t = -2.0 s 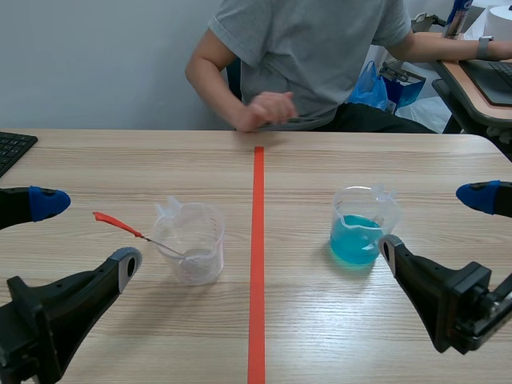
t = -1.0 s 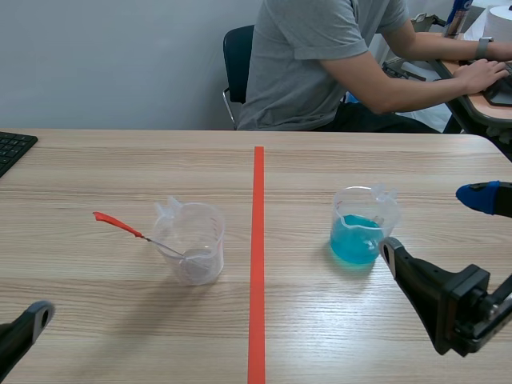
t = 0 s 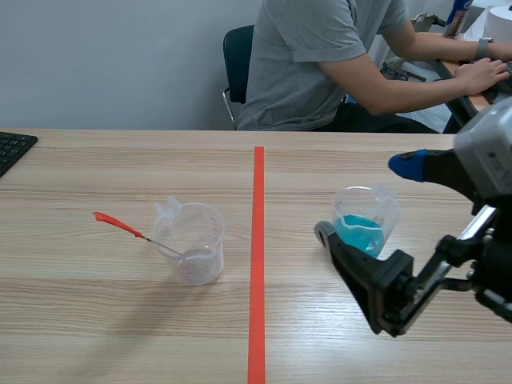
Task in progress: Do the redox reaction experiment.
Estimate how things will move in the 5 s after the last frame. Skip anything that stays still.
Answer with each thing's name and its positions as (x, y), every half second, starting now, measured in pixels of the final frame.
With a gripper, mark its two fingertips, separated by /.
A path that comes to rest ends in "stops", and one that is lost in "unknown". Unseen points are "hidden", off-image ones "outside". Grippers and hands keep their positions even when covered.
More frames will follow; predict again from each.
metal strip with red clip: (154, 242) (154, 242) (154, 242) (154, 242) (159, 235) hidden hidden (186, 182) (197, 155) (272, 126) (363, 98)
robot's right gripper: (326, 223)/(395, 165) (202, 231)/(276, 153) (102, 256)/(178, 173) (95, 239)/(166, 168) (100, 221)/(162, 162) (136, 186)/(148, 176) (163, 170)/(165, 169) (149, 130)/(151, 128) (149, 70)/(151, 67) (244, 32)/(247, 30) outside

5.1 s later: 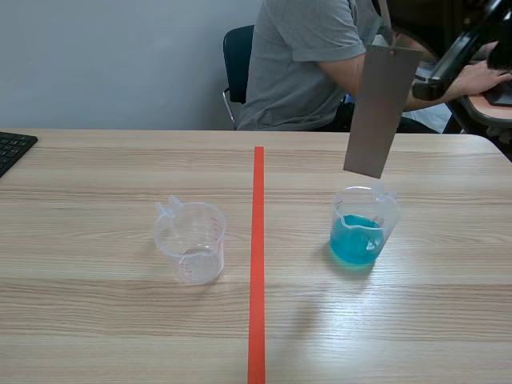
metal strip with red clip: (382, 93) (387, 98) (393, 104) (398, 108) stops
robot's left gripper: outside outside outside outside (29, 257)/(29, 257) (165, 195)/(165, 195) (257, 190)/(257, 190) (308, 178)/(308, 178) (336, 171)/(336, 171) stops
robot's right gripper: outside (401, 26)/(403, 25) (414, 10)/(415, 9) (404, 17)/(406, 15) stops

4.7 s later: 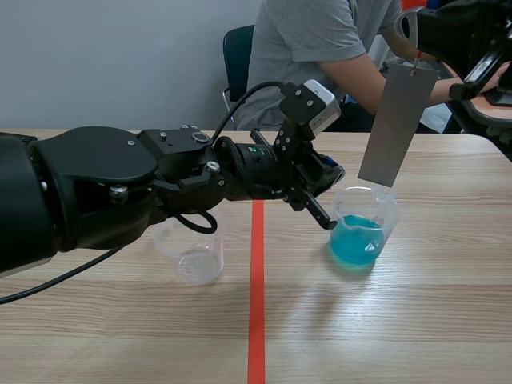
metal strip with red clip: (398, 108) (398, 108) (398, 108) (398, 108) (398, 108) (398, 108) (398, 109) (397, 142) (380, 174) (369, 194) (369, 194)
robot's left gripper: (337, 168)/(337, 168) (337, 171)/(337, 171) (297, 170)/(297, 170) (106, 195)/(106, 195) (25, 311)/(25, 311) (14, 376)/(14, 376) (19, 372)/(19, 372) stops
robot's right gripper: (404, 16)/(406, 14) (404, 16)/(406, 14) (404, 16)/(406, 14) (404, 16)/(405, 14) (404, 16)/(405, 14) (404, 16)/(405, 14) (402, 17)/(403, 16) (399, 63)/(400, 62) (378, 111)/(379, 110) (369, 132)/(371, 131) (369, 132)/(371, 131)

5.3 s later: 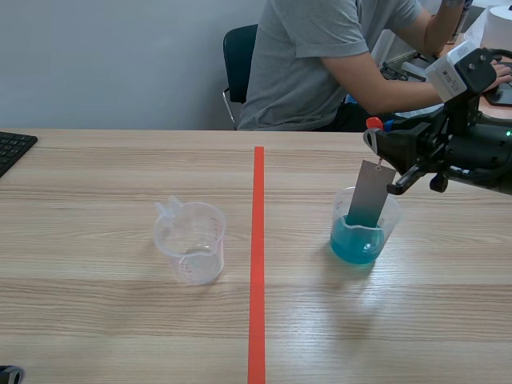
metal strip with red clip: (369, 194) (368, 190) (370, 165) (389, 112) (397, 94) stops
robot's left gripper: (18, 373)/(18, 373) (18, 373)/(18, 373) (18, 373)/(18, 373) (18, 373)/(18, 373) (18, 373)/(18, 373) (17, 342)/(17, 342) (103, 230)/(103, 230) (217, 208)/(217, 208) (298, 184)/(298, 184) (323, 167)/(323, 167) (338, 169)/(338, 169)
robot's right gripper: (369, 132)/(371, 131) (369, 133)/(370, 132) (374, 98)/(375, 97) (399, 11)/(401, 10) outside stops

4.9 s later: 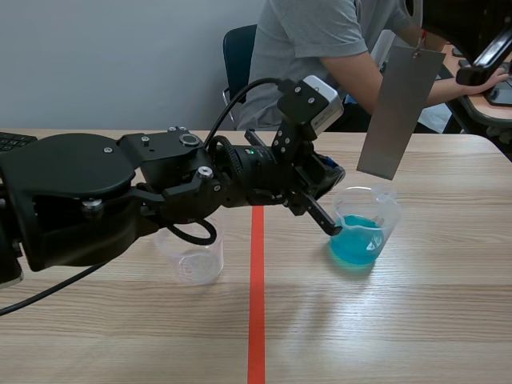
metal strip with red clip: (400, 93) (400, 93) (400, 93) (399, 93) (399, 93) (400, 101) (397, 127) (390, 162) (379, 182) (371, 198) (371, 198)
robot's left gripper: (337, 170)/(337, 170) (340, 166)/(340, 166) (339, 166)/(339, 166) (337, 166)/(337, 166) (195, 152)/(195, 152) (45, 220)/(45, 220) outside outside stops
robot's right gripper: outside outside outside outside outside outside (411, 32)/(413, 31) (392, 90)/(393, 89) (367, 140)/(369, 139) stops

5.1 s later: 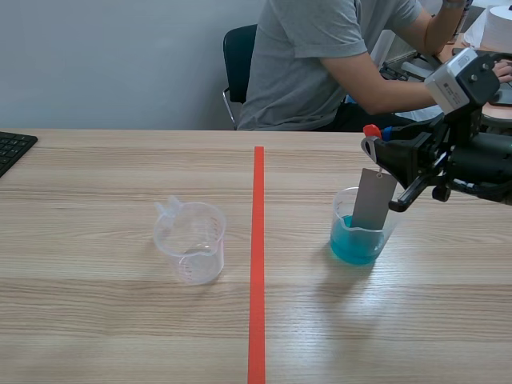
metal strip with red clip: (371, 198) (372, 189) (380, 150) (395, 101) (400, 86) stops
robot's left gripper: outside outside outside outside outside outside (80, 214)/(80, 214) (211, 194)/(211, 194) (290, 178)/(290, 178) (328, 169)/(328, 169) (336, 161)/(336, 161)
robot's right gripper: (367, 140)/(369, 139) (363, 140)/(365, 139) (374, 75)/(375, 73) outside outside stops

